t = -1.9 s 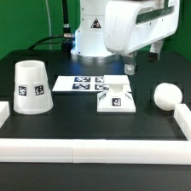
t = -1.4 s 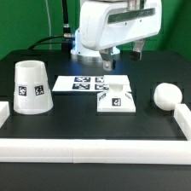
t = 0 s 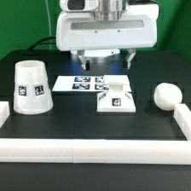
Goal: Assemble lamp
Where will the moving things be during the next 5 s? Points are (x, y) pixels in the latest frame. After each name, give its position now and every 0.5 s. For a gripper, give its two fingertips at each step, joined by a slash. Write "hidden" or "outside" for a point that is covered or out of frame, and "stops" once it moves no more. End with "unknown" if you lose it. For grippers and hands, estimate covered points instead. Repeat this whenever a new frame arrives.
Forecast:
white lamp base: (116, 95) (116, 95) (116, 95) (115, 96) (114, 96) (114, 96) (130, 107) (133, 107) (151, 117) (161, 123) (163, 125)
gripper: (89, 70)/(122, 68) (93, 71)/(125, 69) (101, 80)/(132, 78) (98, 85)/(129, 83) (102, 85)/(125, 83) (102, 85)/(126, 84) (117, 94)/(143, 92) (118, 94)/(144, 91) (137, 103)/(165, 101) (149, 109)/(178, 107) (151, 114)/(182, 112)

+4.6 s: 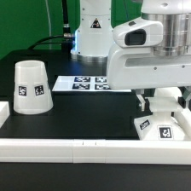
white lamp base: (162, 124) (163, 125) (164, 126) stops
gripper: (149, 110)/(179, 108) (152, 114)/(182, 112) (148, 114)/(186, 112) (142, 105)/(180, 102) (138, 85)/(175, 83) (138, 84)/(175, 83) (146, 85)/(182, 84) (146, 84)/(181, 83) (147, 83)/(181, 83) (146, 88)/(179, 87) (152, 91)/(185, 90)

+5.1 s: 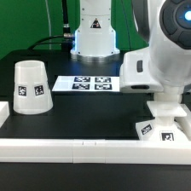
white light bulb: (168, 96) (168, 96) (166, 91) (164, 86) (165, 74) (167, 62) (170, 47) (171, 49) (177, 54) (170, 65) (170, 68)
gripper: (152, 92)/(185, 91) (150, 99)/(181, 98) (152, 99)/(179, 99) (151, 94)/(178, 94) (149, 58)/(179, 54) (150, 68)/(182, 63) (154, 46)/(189, 40) (155, 52)/outside (162, 51)/outside (155, 62)/(189, 59) (152, 67)/(187, 64)

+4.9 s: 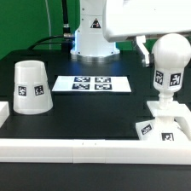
white light bulb: (170, 67) (172, 72) (171, 78) (171, 80) (171, 80) (171, 80) (171, 80) (171, 80) (171, 80) stops
gripper: (154, 65)/(188, 62) (157, 70)/(189, 67) (156, 77)/(189, 74) (156, 78)/(189, 76) (152, 77)/outside (156, 53)/outside (153, 62)/outside (153, 67)/outside (155, 73)/outside (157, 72)/outside (158, 72)/outside

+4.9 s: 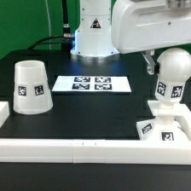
white light bulb: (172, 79) (172, 79) (172, 80) (171, 81) (170, 81) stops
gripper: (158, 72)/(189, 66) (156, 70)/outside (158, 69)/outside (158, 68)/(185, 73) (163, 69)/(182, 75) (155, 70)/(188, 76) (150, 72)/outside (148, 75)/outside (148, 77)/(188, 69) (158, 80)/(182, 69) (165, 80)/(171, 69)

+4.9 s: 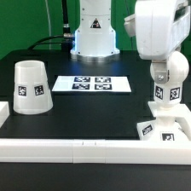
gripper: (163, 80)/(173, 69) (170, 82)/(165, 70) (173, 82)/(163, 72) (167, 82)/(168, 73) (157, 81)/(179, 74) (154, 79)/(182, 75) (150, 78)/(186, 79) (156, 76)/(189, 82) (160, 75)/outside (154, 77)/outside (148, 79)/outside

